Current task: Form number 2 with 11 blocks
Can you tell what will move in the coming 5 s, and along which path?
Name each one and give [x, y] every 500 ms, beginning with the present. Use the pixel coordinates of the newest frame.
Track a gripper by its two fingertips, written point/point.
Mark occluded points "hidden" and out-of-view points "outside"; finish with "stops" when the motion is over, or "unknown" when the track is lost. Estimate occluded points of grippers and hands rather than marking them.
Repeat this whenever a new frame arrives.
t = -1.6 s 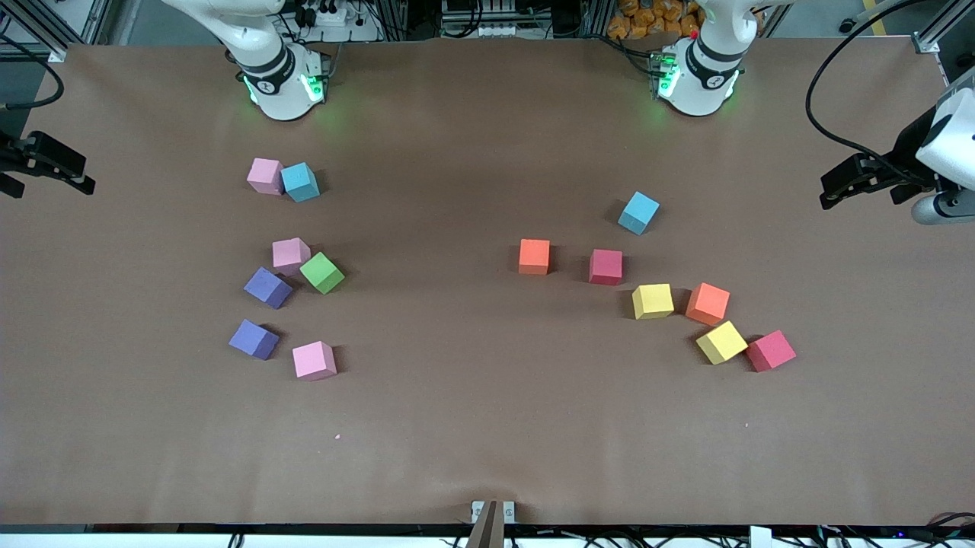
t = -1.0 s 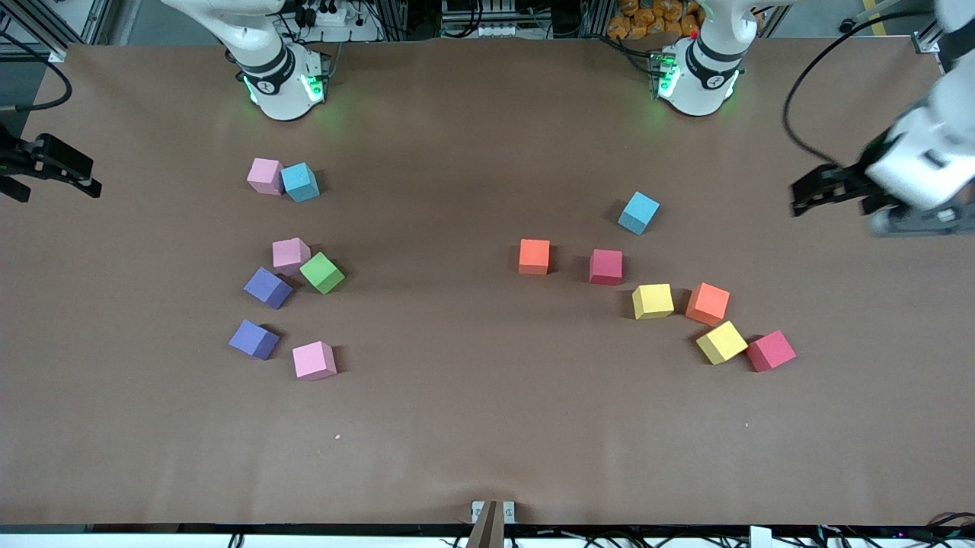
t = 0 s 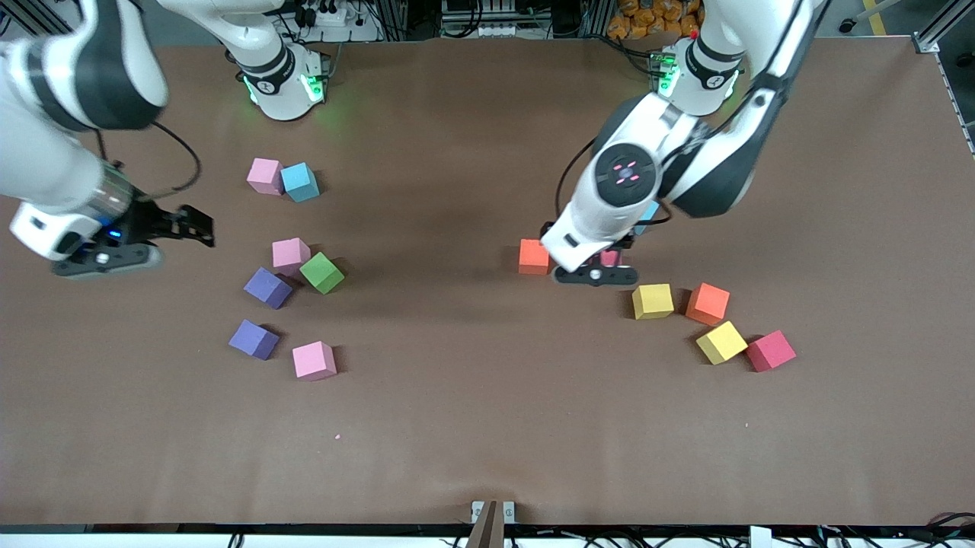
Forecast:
orange cube: [533, 256] hidden hidden [533, 256] [533, 256] [531, 252] [517, 223] [499, 185] [489, 168] [480, 150] [480, 149]
pink cube: [291, 256] [291, 256] [291, 256] [291, 256] [291, 256] [291, 256] [290, 256] [285, 256] [277, 257] [270, 259] [278, 256]
robot's left gripper: [557, 246]/[605, 247] [532, 256]/[575, 253] [516, 250]/[557, 249] [513, 257]/[553, 257] [514, 252]/[553, 253] [522, 253]/[547, 254] [501, 230]/[525, 230] [478, 175]/[502, 173] [466, 147]/[489, 145] stops
robot's right gripper: [157, 251]/[210, 242] [210, 260]/[256, 250] [238, 255]/[281, 245] [261, 259]/[300, 249] [266, 255]/[304, 245] [269, 260]/[307, 251] [277, 259]/[302, 253] [265, 251]/[289, 245] [247, 252]/[273, 243] stops

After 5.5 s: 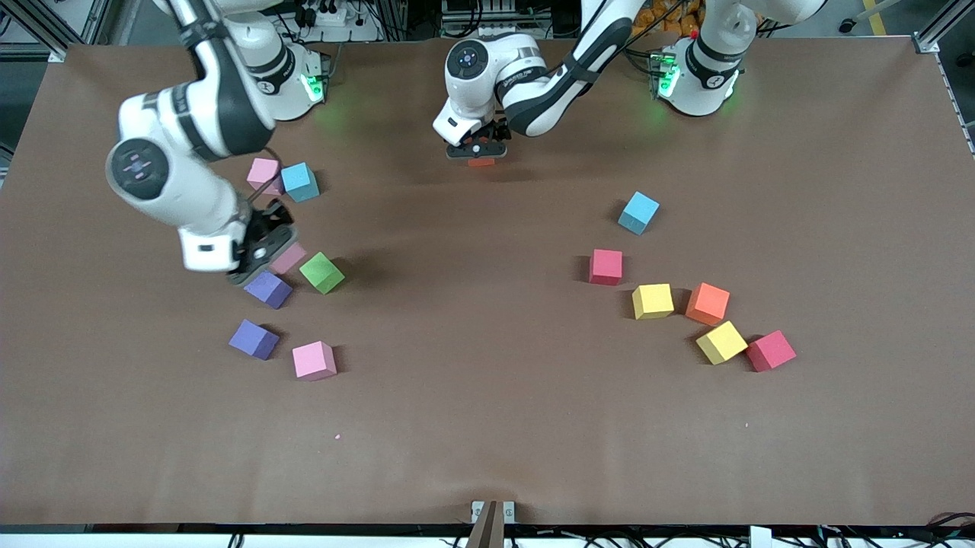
pink cube: [288, 254] [347, 222] [407, 190] [429, 172] [436, 161] [441, 158] [444, 158] [446, 158] [448, 155] stops
robot's left gripper: [460, 144]/[496, 142] [480, 184]/[518, 176] [536, 238]/[575, 228] [567, 263]/[607, 252] [596, 279]/[634, 267] [614, 285]/[651, 270] stops
robot's right gripper: [264, 256]/[285, 237] [318, 232]/[334, 210] [395, 199]/[403, 175] [427, 174]/[429, 152] [434, 168]/[433, 147] [438, 168]/[437, 147] [443, 169]/[441, 148] [445, 167]/[443, 146] [447, 166]/[444, 145] [445, 161]/[444, 140] [446, 159]/[445, 137]

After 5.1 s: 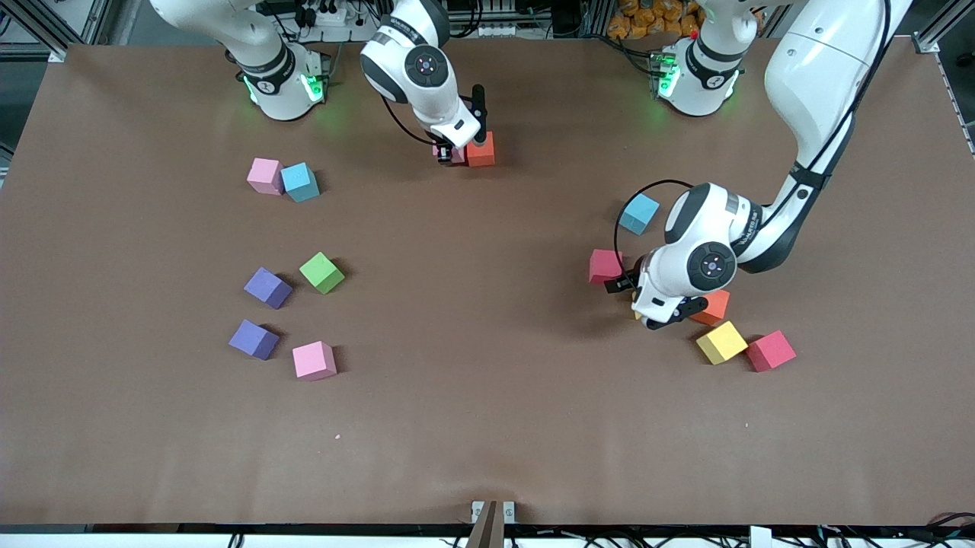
robot's left gripper: [614, 283]/[650, 268] [616, 284]/[652, 269] [615, 283]/[651, 268] [615, 285]/[651, 270] [610, 285]/[646, 270] [596, 278]/[636, 270] [594, 272]/[635, 271] [593, 267]/[633, 268] [586, 262]/[626, 266] [589, 263]/[625, 267] [594, 265]/[619, 266]
robot's right gripper: [447, 158]/[446, 136] [450, 155]/[449, 134] [452, 156]/[450, 135] [452, 156]/[451, 135] [454, 156]/[453, 135] [454, 157]/[452, 133] [455, 161]/[451, 126] [441, 165]/[440, 128] [337, 221]/[356, 182] [262, 261]/[296, 226] [254, 305]/[291, 272]

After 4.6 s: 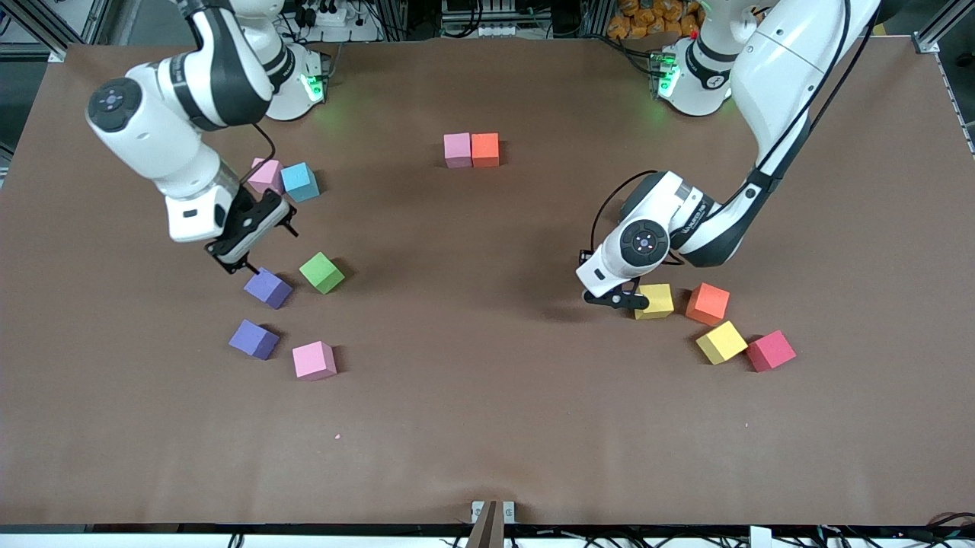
crimson cube: hidden hidden [579, 251] [564, 224] [554, 198] [549, 186] [543, 175] [536, 164] [520, 152] stops
green cube: [321, 272] [321, 272] [321, 272] [321, 272] [322, 273] [322, 273] [323, 274] [320, 278] [312, 284] [299, 277] [299, 276]
robot's left gripper: [591, 264]/[623, 267] [592, 265]/[616, 264] [566, 249]/[587, 239] [550, 222]/[564, 204] [544, 195]/[554, 175] [543, 190]/[549, 170] [539, 186]/[542, 165] [533, 176]/[535, 156] [516, 163]/[517, 143] stops
robot's right gripper: [257, 270]/[293, 235] [257, 312]/[292, 280] [288, 296]/[317, 264] [308, 286]/[334, 254] [307, 284]/[331, 252] [309, 284]/[334, 253] [305, 289]/[330, 259] [310, 290]/[329, 267] [301, 294]/[318, 275] [283, 285]/[302, 265] [285, 285]/[304, 264]

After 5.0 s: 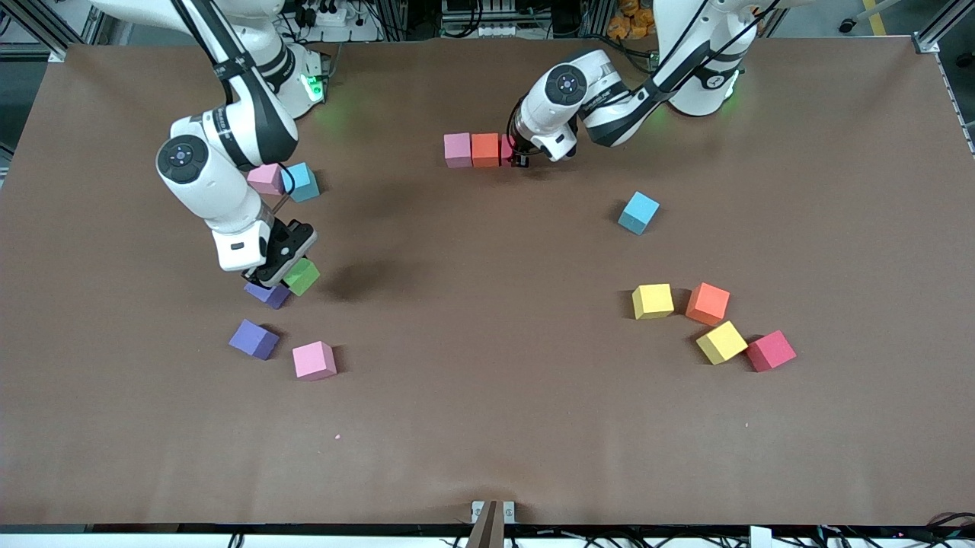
green cube: [299, 276] [323, 269] [329, 268] [337, 265] [355, 258] [372, 250] [376, 248] [403, 236] [463, 218] [501, 212] [511, 203]
robot's left gripper: [511, 160]/[512, 140] [511, 160]/[511, 140] [510, 160]/[510, 140] [509, 162]/[509, 139] [509, 167]/[509, 132] [505, 167]/[504, 132] [502, 186]/[499, 149] [519, 223]/[518, 183] [570, 264]/[575, 223] [607, 287]/[623, 250] [633, 301]/[664, 276]
robot's right gripper: [285, 285]/[304, 264] [310, 277]/[330, 257] [318, 274]/[339, 255] [322, 273]/[343, 254] [336, 266]/[358, 249] [357, 254]/[381, 240] [360, 253]/[385, 239] [377, 244]/[402, 233] [455, 218]/[481, 211] [490, 214]/[514, 213] [500, 204]/[524, 204]

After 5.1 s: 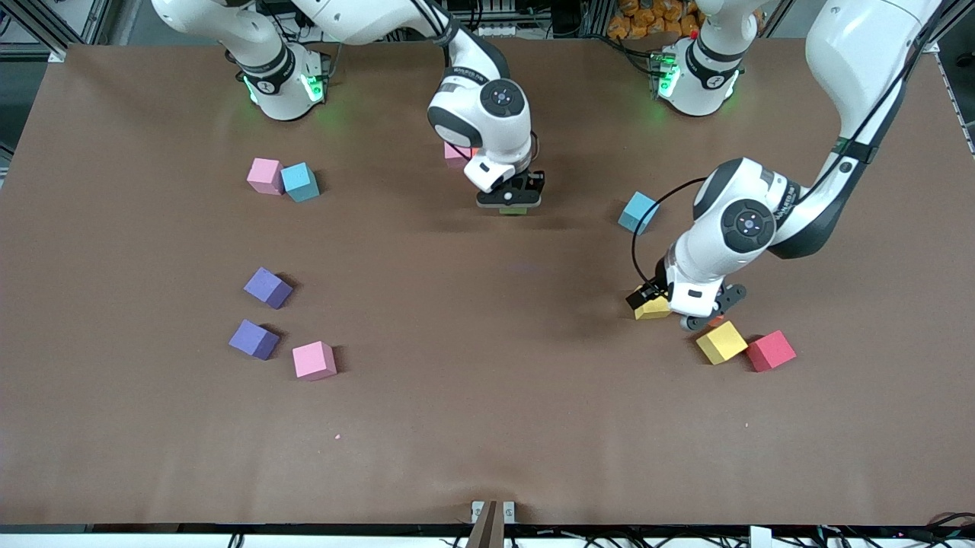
green cube: [512, 199] [509, 186] [506, 184] [507, 181] stops
yellow cube: [652, 301] [652, 301] [652, 301] [652, 301] [651, 301] [645, 301] [638, 300] [633, 291] [628, 282] [619, 274] [613, 270]
robot's left gripper: [636, 303]/[669, 280] [638, 302]/[678, 291] [639, 303]/[679, 294] [641, 305]/[680, 296] [640, 307]/[678, 298] [641, 309]/[672, 303] [630, 306]/[653, 302] [625, 298]/[649, 295] [619, 289]/[644, 285] [604, 282]/[630, 277] [607, 280]/[632, 274]
robot's right gripper: [501, 200]/[525, 200] [498, 186]/[521, 186] [495, 185]/[518, 185] [496, 183]/[519, 183] [499, 177]/[521, 177] [497, 177]/[520, 177] [499, 178]/[522, 177] [500, 179]/[523, 178] [500, 179]/[522, 178] [499, 179]/[523, 178] [491, 179]/[528, 178]

